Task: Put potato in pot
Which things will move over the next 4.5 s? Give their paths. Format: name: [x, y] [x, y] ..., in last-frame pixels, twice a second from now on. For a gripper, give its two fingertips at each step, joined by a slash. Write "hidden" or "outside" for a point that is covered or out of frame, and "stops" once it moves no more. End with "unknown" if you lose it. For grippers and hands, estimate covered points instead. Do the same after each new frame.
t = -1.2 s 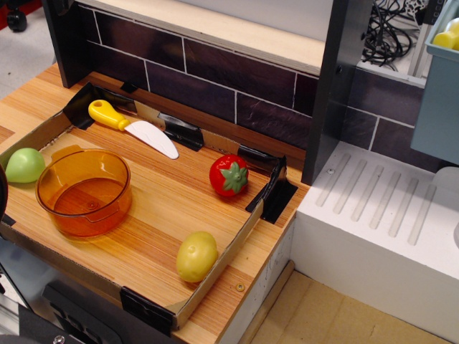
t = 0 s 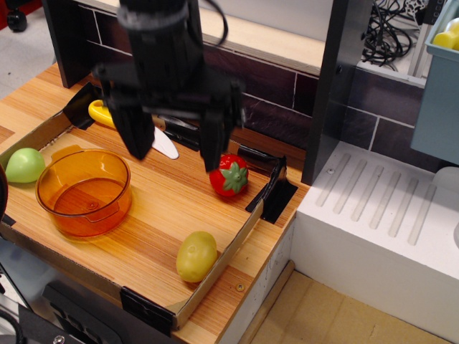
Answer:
yellow toy potato: [196, 257] [196, 257] [196, 257] [193, 256] [187, 255] [181, 242] [147, 174] [98, 142] [86, 162] [100, 188]
black robot gripper: [140, 158]/[212, 171] [150, 193]/[216, 205] [149, 219]/[210, 232] [149, 239]/[208, 254] [154, 255]/[208, 269] [157, 251]/[204, 260] [122, 187]/[174, 188] [75, 158]/[125, 154] [55, 163]/[109, 160] [78, 156]/[142, 154]

